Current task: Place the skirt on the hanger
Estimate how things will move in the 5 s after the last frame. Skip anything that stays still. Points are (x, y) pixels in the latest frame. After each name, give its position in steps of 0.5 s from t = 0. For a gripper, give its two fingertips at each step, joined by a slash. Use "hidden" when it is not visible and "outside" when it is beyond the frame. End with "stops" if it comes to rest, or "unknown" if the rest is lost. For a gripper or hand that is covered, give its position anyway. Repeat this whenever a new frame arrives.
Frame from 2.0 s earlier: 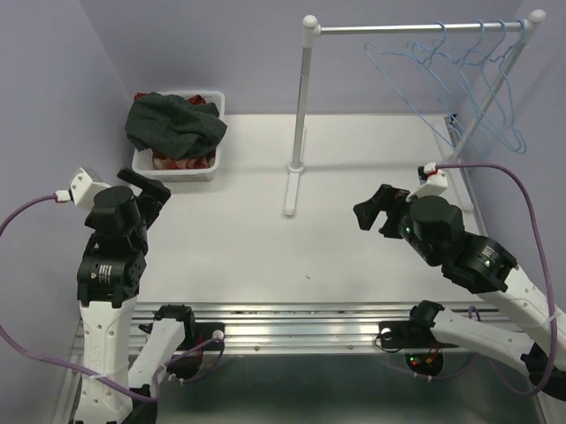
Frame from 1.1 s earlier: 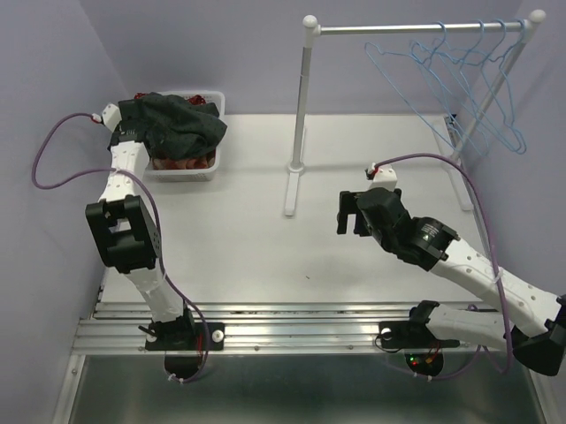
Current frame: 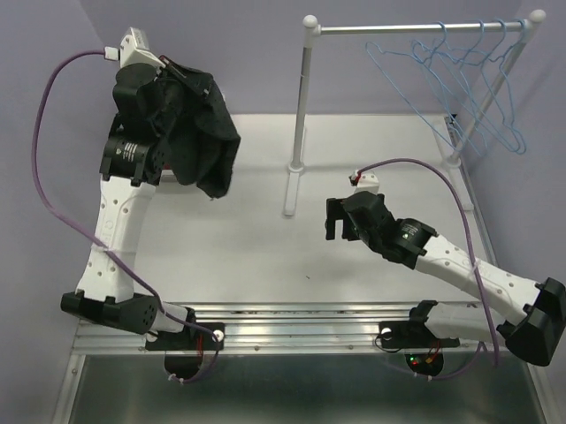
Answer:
dark grey dotted skirt: (196, 129) (287, 177) (303, 226) (297, 227) (296, 225) (292, 219) (276, 209) (275, 167) (289, 212) (299, 229) (300, 229)
robot's left gripper: (209, 75)/(209, 75) (318, 115)/(318, 115) (237, 247)/(256, 224) (225, 262)/(245, 240) (247, 263)/(251, 259) (255, 229)/(255, 229) (248, 194)/(248, 194) (242, 121)/(242, 121) (227, 261)/(251, 246) (229, 252)/(252, 235) (259, 284)/(284, 275)
robot's right gripper: (326, 222)/(358, 219) (348, 224)/(378, 224) (332, 254)/(361, 249) (323, 280)/(349, 276) (317, 271)/(341, 271) (328, 238)/(328, 238) (352, 187)/(352, 187) (338, 126)/(338, 126) (348, 225)/(369, 225) (335, 252)/(366, 249) (347, 286)/(377, 289)

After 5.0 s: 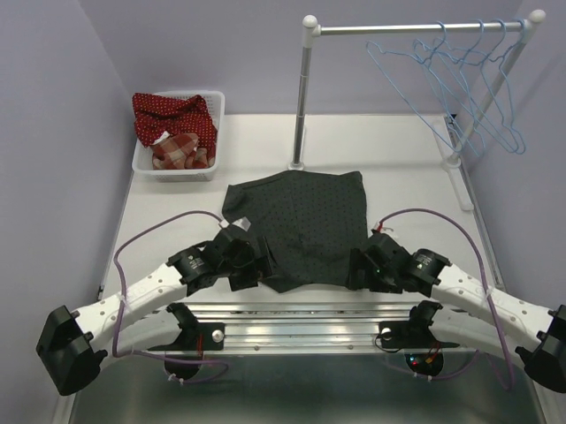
dark grey dotted skirt: (300, 229) (300, 229) (299, 227) (298, 226) (287, 215) (284, 218) (286, 214) (291, 208) (307, 200) (291, 187) (282, 154)
robot's left gripper: (258, 282)/(283, 273) (271, 289)/(296, 280) (272, 284)/(297, 275) (271, 285)/(296, 276) (278, 258)/(305, 252) (273, 249)/(305, 241) (235, 267)/(265, 255) (231, 263)/(246, 253) (222, 186)/(222, 186) (194, 123)/(194, 123) (203, 88)/(203, 88)
robot's right gripper: (346, 284)/(376, 287) (352, 291)/(382, 296) (344, 268)/(373, 271) (348, 257)/(350, 257) (332, 209)/(333, 209) (325, 200)/(326, 200) (331, 190)/(332, 190) (346, 181)/(348, 181) (364, 190)/(366, 190) (367, 153)/(368, 153) (346, 111)/(348, 111)

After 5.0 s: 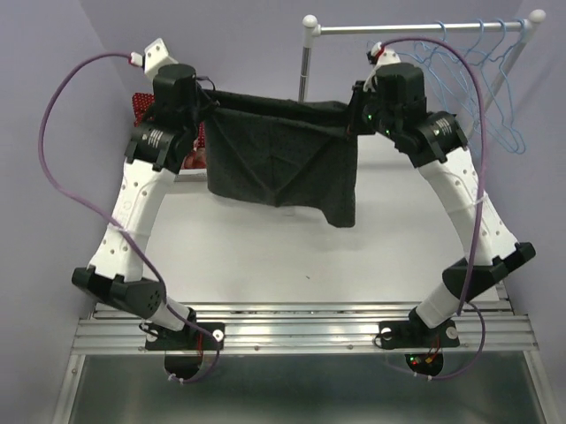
dark grey dotted skirt: (281, 152) (286, 178) (290, 218) (290, 226) (290, 226) (294, 215) stops
robot's left gripper: (203, 94)/(203, 94) (214, 159)/(214, 159) (209, 258)/(232, 239) (213, 245)/(235, 227) (234, 243)/(256, 227) (237, 222)/(259, 209) (225, 209)/(249, 195) (215, 214)/(241, 202) (216, 221)/(241, 209) stops
robot's right gripper: (345, 116)/(346, 116) (348, 175)/(349, 175) (346, 253)/(373, 256) (335, 245)/(358, 245) (322, 239)/(347, 242) (327, 217)/(352, 220) (345, 171)/(376, 166) (381, 82)/(421, 76) (423, 78)/(465, 72) (421, 91)/(451, 86) (426, 96)/(438, 93)

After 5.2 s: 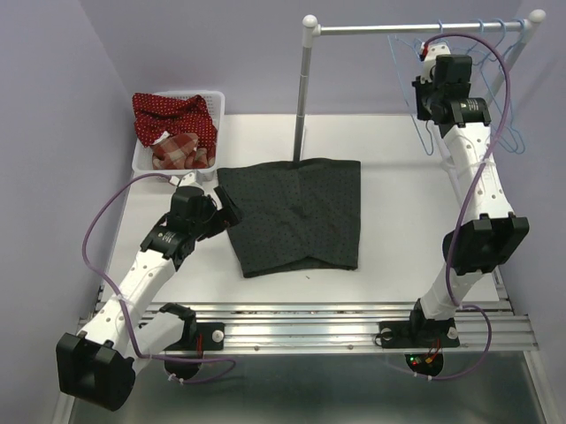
light blue wire hanger: (418, 84) (421, 83) (425, 86) (425, 115) (415, 166) (386, 209) (343, 246) (334, 270) (332, 278) (323, 273) (319, 268)
robot's left gripper: (217, 224)/(242, 213) (217, 224)/(242, 213) (219, 229)/(244, 217) (225, 259)/(250, 246) (236, 269)/(258, 258) (249, 262)/(249, 262) (254, 250)/(254, 250) stops
robot's right gripper: (425, 106)/(428, 105) (430, 95)/(430, 95) (431, 91)/(431, 91) (429, 127)/(429, 127) (410, 179)/(410, 179) (385, 216)/(385, 216) (332, 268)/(332, 268) (335, 289)/(335, 289) (334, 299)/(334, 299) (327, 291)/(327, 291) (325, 274)/(325, 274)

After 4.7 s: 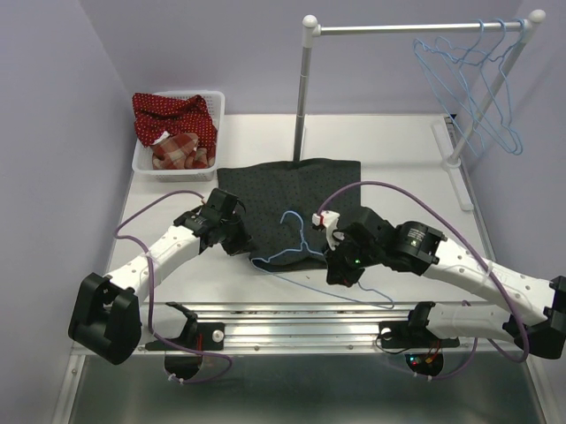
light blue wire hanger: (318, 269) (320, 268) (326, 271) (333, 273) (333, 265) (328, 257) (317, 256) (308, 255) (305, 257) (303, 262) (301, 269)
robot's left gripper: (255, 248)/(255, 248) (255, 247)/(255, 247) (254, 244)/(254, 244) (254, 243)/(254, 243) (254, 243)/(254, 243) (255, 242)/(255, 242) (258, 237)/(258, 237) (258, 235)/(258, 235) (252, 239)/(259, 229) (251, 247)/(258, 236) (250, 247)/(258, 235)
robot's right gripper: (326, 283)/(326, 283) (327, 272)/(327, 272) (341, 280)/(341, 280) (340, 281)/(340, 281) (344, 275)/(344, 275) (343, 263)/(343, 263) (315, 269)/(315, 269) (305, 268)/(305, 268) (301, 273)/(301, 273) (301, 280)/(301, 280) (301, 295)/(301, 295)

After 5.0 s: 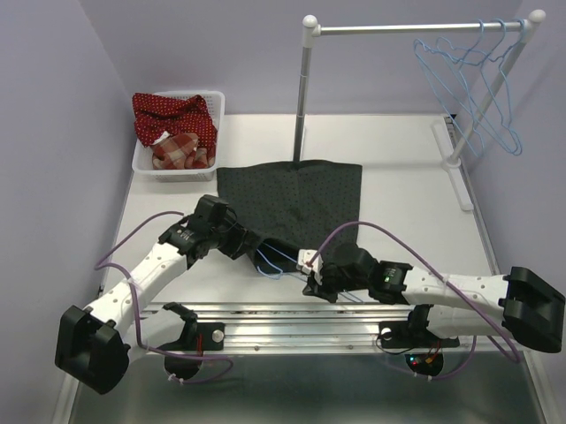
light blue wire hanger: (301, 269) (298, 268) (297, 267) (295, 270) (286, 275) (284, 273) (284, 270) (283, 267) (279, 257) (270, 245) (265, 240)
robot's left gripper: (250, 247)/(258, 235) (248, 252)/(256, 239) (250, 250)/(257, 239) (254, 246)/(255, 245) (250, 241)/(251, 239) (248, 235)/(249, 233) (248, 232)/(249, 231) (246, 231)/(247, 230) (239, 218)/(240, 217) (223, 209)/(223, 207) (210, 206)/(211, 204)
robot's right gripper: (301, 295)/(301, 295) (299, 291)/(299, 291) (295, 290)/(295, 290) (294, 293)/(294, 293) (287, 305)/(293, 276) (309, 283)/(334, 270) (322, 283)/(346, 274) (327, 268)/(328, 268) (328, 271)/(328, 271) (322, 269)/(322, 269) (318, 264)/(318, 264)

